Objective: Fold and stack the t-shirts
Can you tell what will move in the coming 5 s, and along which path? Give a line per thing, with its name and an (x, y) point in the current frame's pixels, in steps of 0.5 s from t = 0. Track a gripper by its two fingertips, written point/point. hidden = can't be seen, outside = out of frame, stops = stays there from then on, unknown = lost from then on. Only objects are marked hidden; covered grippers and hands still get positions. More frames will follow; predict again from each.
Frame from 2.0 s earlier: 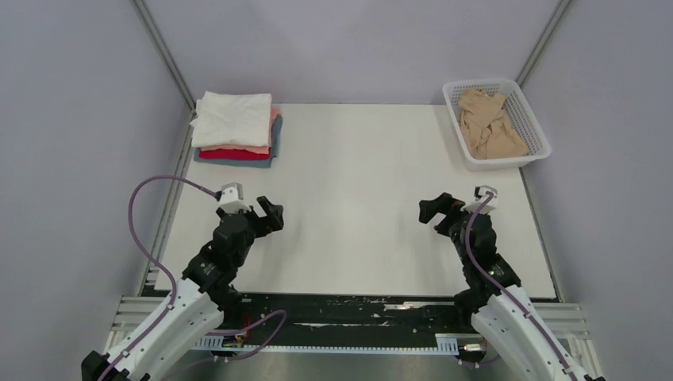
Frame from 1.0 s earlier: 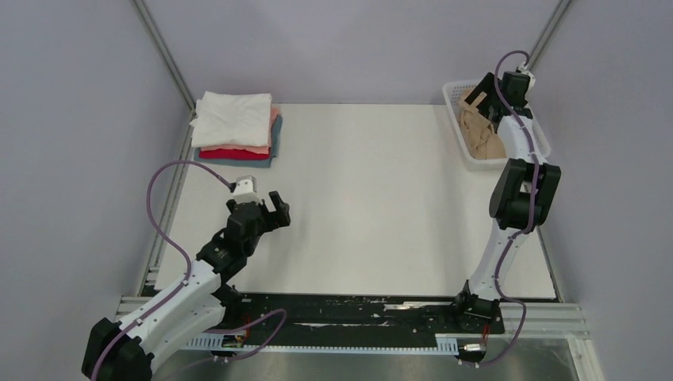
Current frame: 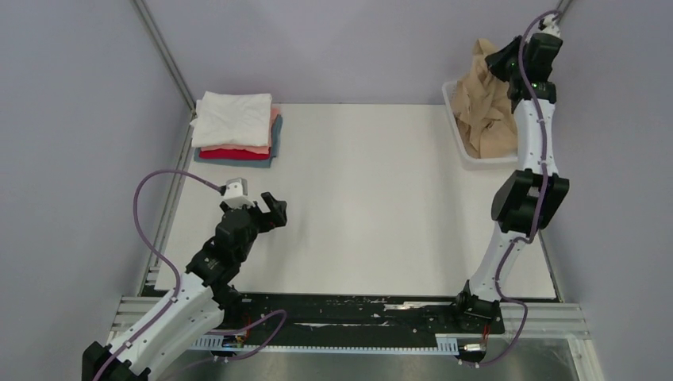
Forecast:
tan t-shirt: (489, 108) (383, 111) (349, 177) (368, 201) (368, 201) (368, 201) (368, 201) (368, 201) (366, 188) (361, 168) (358, 198)
robot's left gripper: (257, 206)/(284, 201) (256, 211)/(282, 205) (252, 217)/(278, 208) (264, 217)/(289, 208) (279, 208)/(300, 197) (294, 197)/(294, 197) (293, 197)/(293, 197) (292, 197)/(292, 197) (285, 192)/(285, 192) (259, 141)/(259, 141) (184, 155)/(184, 155)
robot's right gripper: (489, 59)/(491, 59) (391, 50)/(392, 49) (388, 146)/(390, 145) (414, 179)/(443, 186) (423, 182)/(453, 189) (403, 185)/(433, 181) (380, 165)/(403, 153) (385, 170)/(392, 166) (401, 158)/(402, 158) (432, 116)/(434, 115) (499, 131)/(502, 129)

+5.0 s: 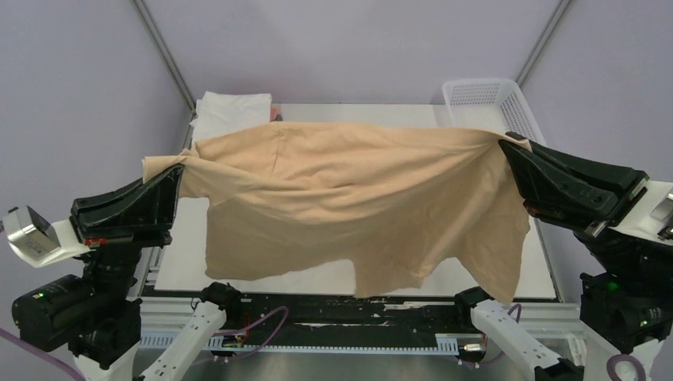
tan t-shirt: (357, 200) (346, 203) (354, 220) (354, 219) (357, 217) (364, 211) (365, 194) (368, 189) (368, 188) (368, 188) (364, 184)
robot's left gripper: (180, 156)/(180, 156) (263, 61)/(263, 61) (302, 136)/(326, 134) (310, 148)/(338, 148) (298, 235)/(323, 233) (299, 201)/(323, 194) (313, 161)/(336, 154) (304, 166)/(328, 160) (279, 207)/(305, 201) (264, 232)/(290, 222) (262, 230)/(288, 219)
robot's right gripper: (503, 130)/(505, 128) (455, 77)/(457, 76) (449, 166)/(472, 171) (400, 170)/(431, 171) (392, 196)/(420, 198) (397, 222)/(425, 228) (390, 227)/(416, 233) (395, 203)/(424, 208) (399, 252)/(429, 257) (413, 246)/(425, 249) (404, 211)/(410, 212)

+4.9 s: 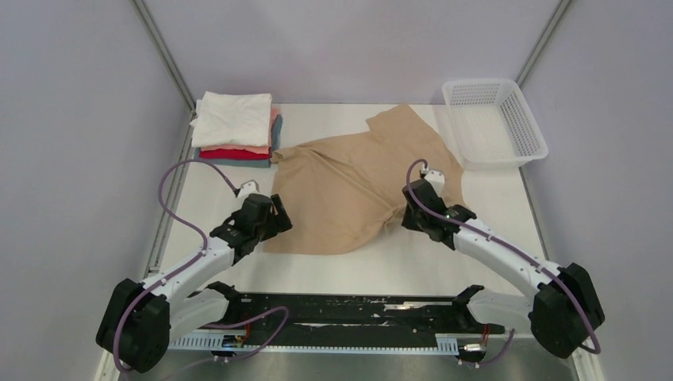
tan t-shirt: (365, 185) (360, 179) (360, 179) (360, 179) (360, 179) (360, 179) (360, 179) (367, 186) (370, 191) (372, 193) (374, 200)
robot's right gripper: (406, 218)/(411, 219) (387, 180)/(407, 181) (393, 200)/(418, 200) (382, 202)/(401, 201) (394, 197)/(396, 196) (390, 203)/(398, 203) (393, 202)/(394, 202) (397, 244)/(399, 244) (410, 274)/(426, 284) (384, 232)/(415, 240) (400, 256)/(431, 269)

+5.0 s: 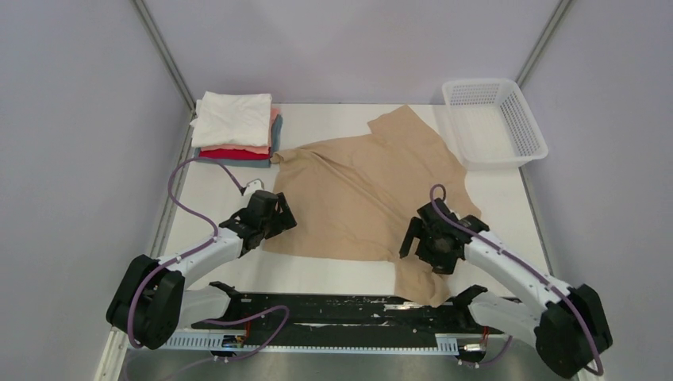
robot's left gripper: (268, 229)/(293, 219) (266, 230)/(291, 219) (266, 230)/(291, 219) (261, 233)/(287, 221) (270, 204)/(296, 194) (287, 193)/(311, 184) (282, 222)/(306, 213) (283, 184)/(308, 174) (293, 173)/(318, 166) (292, 152)/(315, 145) (284, 169)/(309, 162)
robot's right gripper: (402, 256)/(433, 270) (417, 243)/(449, 258) (421, 241)/(449, 258) (434, 245)/(460, 269) (415, 189)/(443, 204) (398, 153)/(423, 164) (404, 147)/(427, 161) (406, 153)/(430, 165) (409, 164)/(434, 174) (407, 157)/(432, 168) (398, 151)/(429, 156)

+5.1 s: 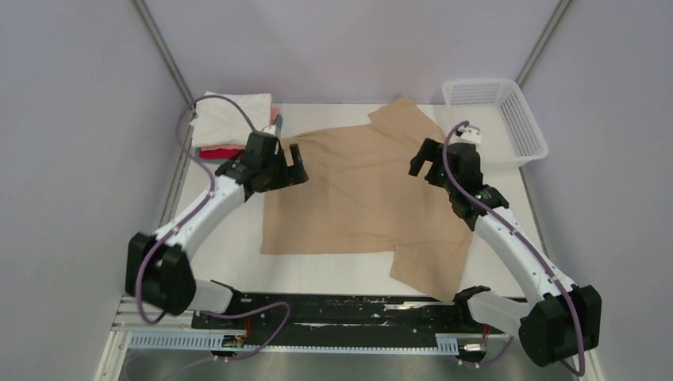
robot's left gripper: (279, 184)/(306, 177) (249, 258)/(273, 242) (259, 254)/(276, 241) (272, 241)/(272, 241) (266, 238)/(266, 238) (265, 238)/(265, 238) (264, 243)/(264, 243) (261, 248)/(261, 248) (262, 258)/(262, 258) (265, 243)/(265, 243) (261, 221)/(261, 221)
robot's right gripper: (412, 162)/(442, 171) (421, 193)/(449, 206) (420, 197)/(449, 209) (421, 198)/(449, 210) (419, 239)/(449, 250) (418, 278)/(436, 285) (423, 281)/(426, 282) (429, 268)/(430, 269) (437, 281)/(439, 281) (431, 245)/(432, 245) (427, 209)/(429, 209)

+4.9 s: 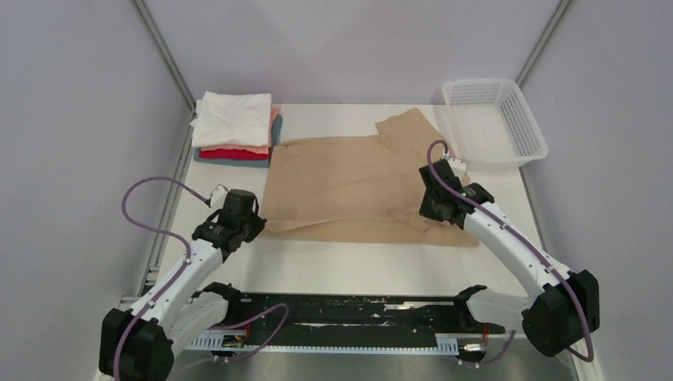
tan t-shirt: (373, 186) (373, 183) (373, 182) (373, 182) (373, 182) (373, 182) (373, 185) (370, 215) (370, 224) stops
robot's left gripper: (261, 223)/(261, 223) (263, 208)/(263, 208) (251, 199)/(271, 178) (276, 211)/(298, 196) (280, 218)/(303, 205) (281, 209)/(303, 196) (292, 207)/(313, 195) (286, 244)/(308, 232) (285, 254)/(306, 240) (279, 260)/(300, 245) (251, 201)/(274, 184)
robot's right gripper: (428, 211)/(429, 212) (425, 195)/(427, 195) (410, 159)/(438, 165) (403, 209)/(431, 216) (389, 162)/(415, 171) (393, 169)/(421, 176) (392, 205)/(420, 213) (392, 240)/(419, 248) (393, 252)/(420, 261) (396, 248)/(424, 256) (402, 179)/(432, 190)

